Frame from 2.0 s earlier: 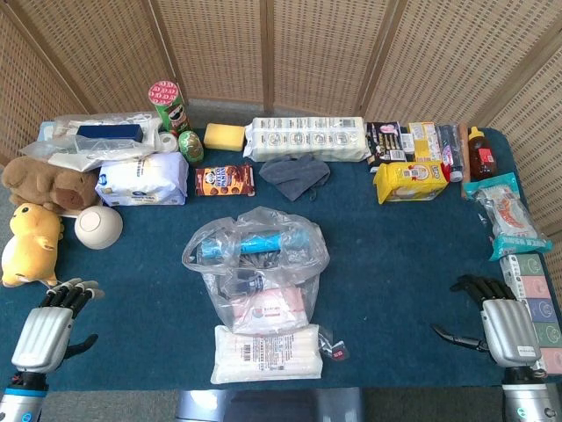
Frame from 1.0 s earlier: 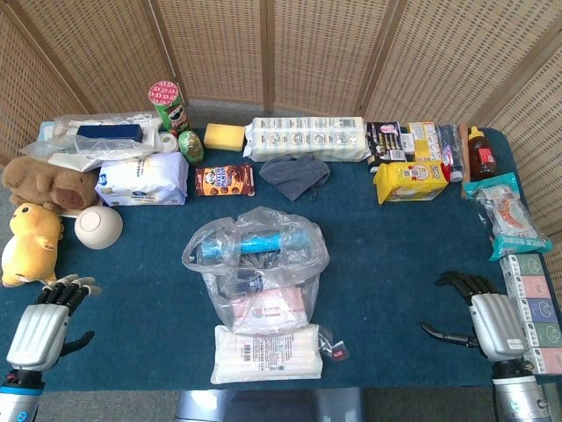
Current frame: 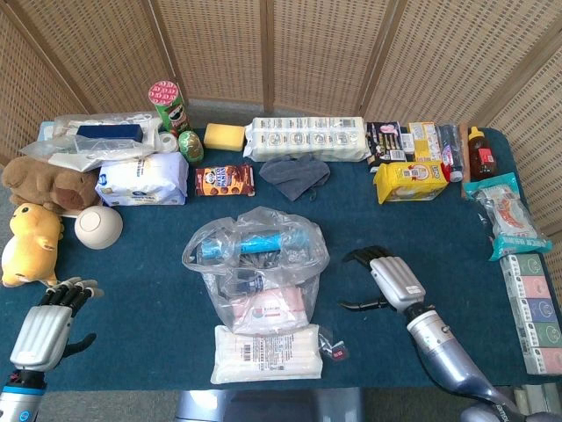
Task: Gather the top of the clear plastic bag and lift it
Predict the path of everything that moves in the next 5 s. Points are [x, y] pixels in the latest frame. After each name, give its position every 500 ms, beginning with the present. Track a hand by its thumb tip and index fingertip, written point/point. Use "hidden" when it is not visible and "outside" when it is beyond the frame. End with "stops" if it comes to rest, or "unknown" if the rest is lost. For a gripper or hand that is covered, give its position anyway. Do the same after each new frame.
clear plastic bag of goods: [259, 266] [258, 266] [258, 266] [258, 264] [259, 263] [260, 266] [262, 267] [266, 267] [269, 266] stops
left robot hand: [95, 336]/[102, 293] [93, 336]/[100, 293] [93, 336]/[100, 293] [94, 335]/[101, 293] [100, 327]/[109, 286] [117, 310]/[133, 271] [152, 287]/[178, 249] [177, 276]/[204, 244] [202, 268]/[231, 244] [217, 260]/[250, 242] [223, 252]/[255, 225]
right robot hand: [340, 304]/[343, 259] [298, 297]/[301, 259] [266, 282]/[263, 257] [269, 247]/[251, 240] [304, 215]/[272, 214] [337, 208]/[304, 212] [342, 222]/[310, 224] [352, 219]/[319, 222] [355, 221]/[322, 223] [359, 223]/[327, 224] [350, 232]/[318, 230]

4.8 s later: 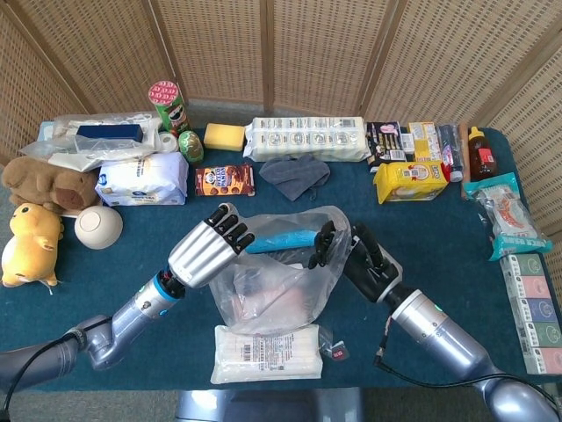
left robot hand: [220, 257]/[253, 237] [228, 244]/[257, 206] [234, 232]/[263, 183] [241, 226]/[273, 176] [249, 228]/[287, 174] [257, 232]/[302, 175] [259, 234]/[305, 175] [259, 234]/[308, 172] [257, 237]/[310, 173] [250, 245]/[311, 172] [235, 259]/[310, 169]
right robot hand: [358, 226]/[328, 225] [337, 242]/[303, 237] [318, 250]/[281, 240] [302, 248]/[267, 234] [287, 244]/[257, 229] [274, 241]/[261, 226] [275, 235]/[266, 220] [273, 232]/[264, 218] [269, 229]/[259, 219] [265, 230]/[253, 222] [261, 235]/[248, 226]

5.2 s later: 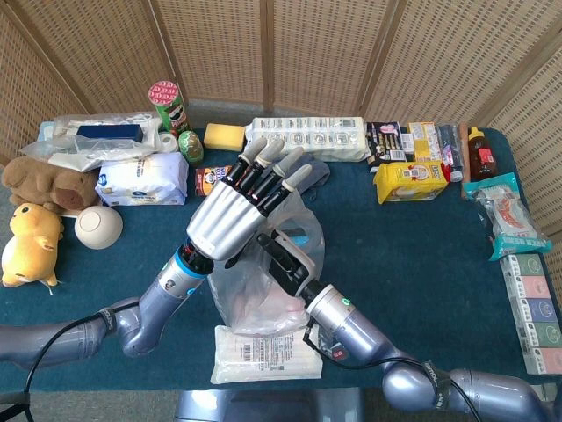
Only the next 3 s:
clear plastic bag of goods: [268, 262] [267, 261] [267, 261] [274, 257] [291, 237] [317, 220] [284, 220]
left robot hand: [228, 266]/[310, 168] [223, 250]/[287, 174] [212, 237]/[258, 179] [161, 258]/[186, 206] [104, 305]/[112, 250] [83, 335]/[84, 276] [72, 339]/[68, 279]
right robot hand: [260, 238]/[247, 229] [272, 229]/[256, 229] [279, 224]/[266, 225] [292, 217]/[289, 204] [308, 206]/[313, 177] [317, 187]/[321, 151] [313, 181]/[319, 142]

